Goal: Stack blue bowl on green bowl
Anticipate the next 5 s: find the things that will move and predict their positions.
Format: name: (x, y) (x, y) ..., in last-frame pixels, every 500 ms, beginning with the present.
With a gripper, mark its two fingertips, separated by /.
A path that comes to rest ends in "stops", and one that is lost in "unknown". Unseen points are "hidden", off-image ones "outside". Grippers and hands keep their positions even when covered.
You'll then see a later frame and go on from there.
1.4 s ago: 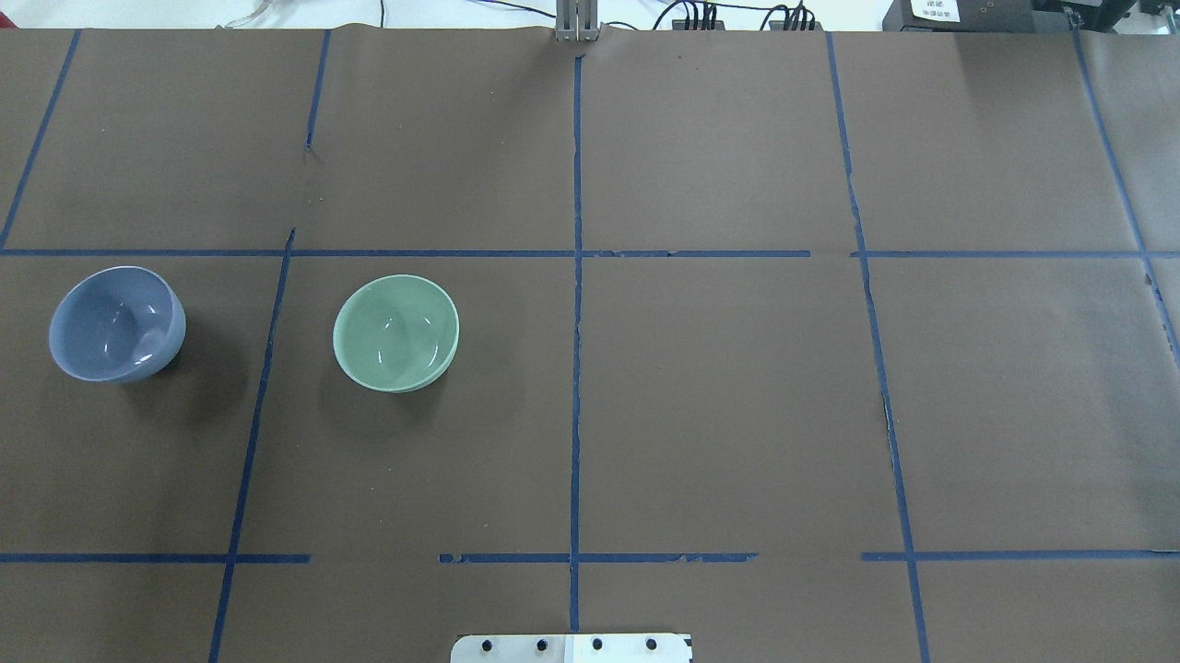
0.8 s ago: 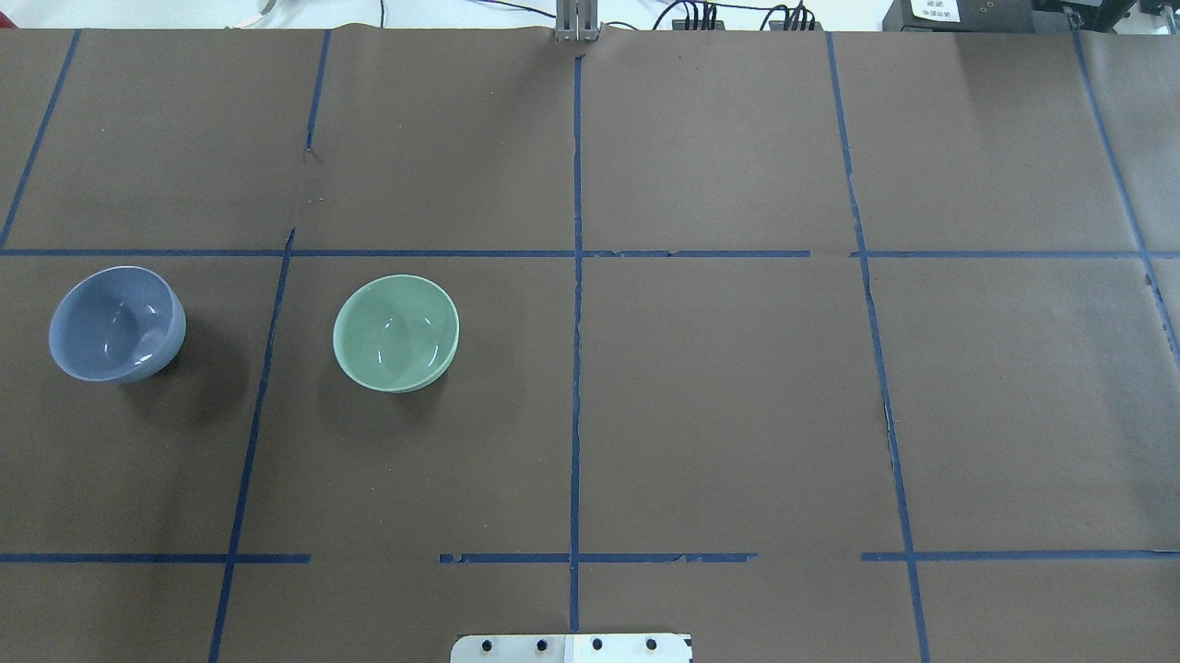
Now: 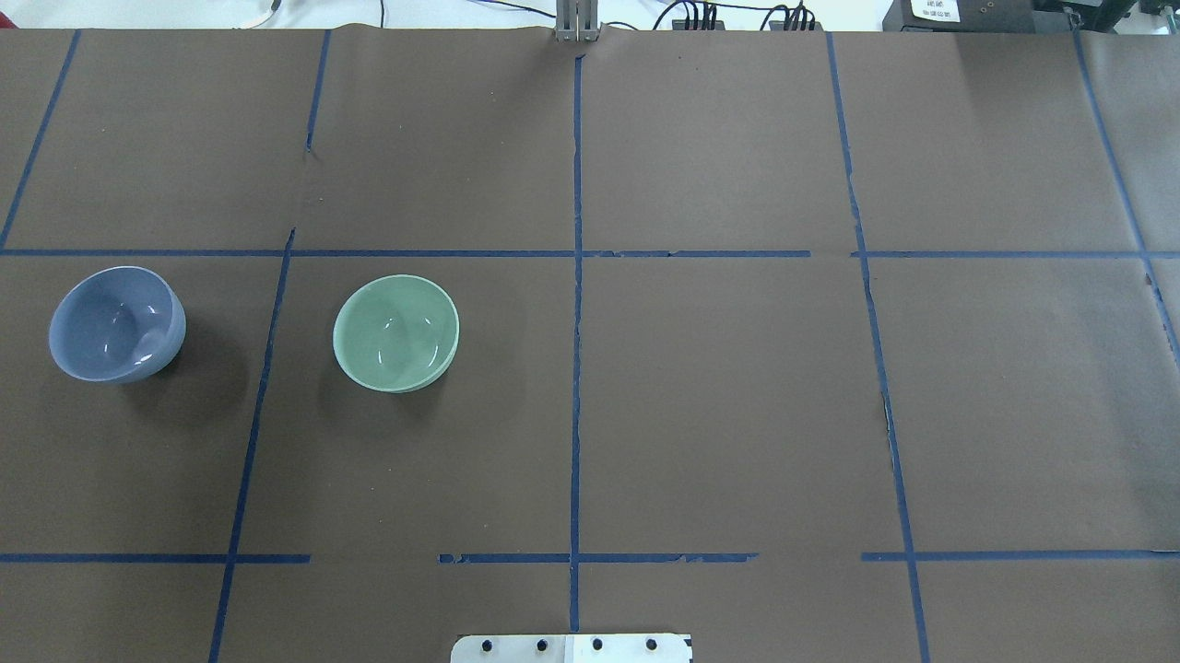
blue bowl: (116, 324) (116, 324) (116, 324) (116, 324) (119, 327) (109, 326) (112, 309) (156, 281) (200, 253) (284, 269) (372, 290)
black robot gripper: outside outside outside (89, 327)/(25, 334) (90, 335)/(51, 340) (66, 329)/(51, 333) (68, 314)/(53, 318) (107, 292)/(93, 297) (147, 271)/(132, 277) (234, 287)/(220, 292) (326, 308)/(313, 312)

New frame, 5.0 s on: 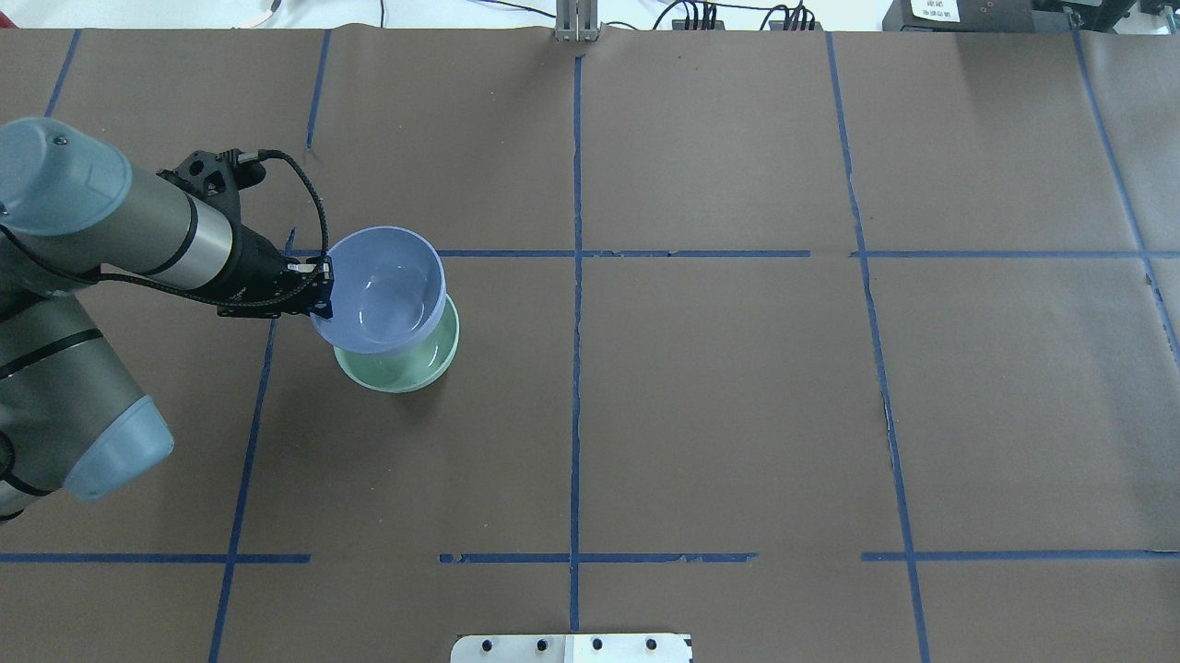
blue bowl: (378, 291) (384, 306) (390, 320) stops
black robot gripper: (332, 309)/(319, 313) (338, 309)/(309, 317) (345, 308)/(300, 322) (300, 280)/(245, 293) (200, 223)/(140, 228) (99, 165)/(36, 164) outside outside outside outside outside

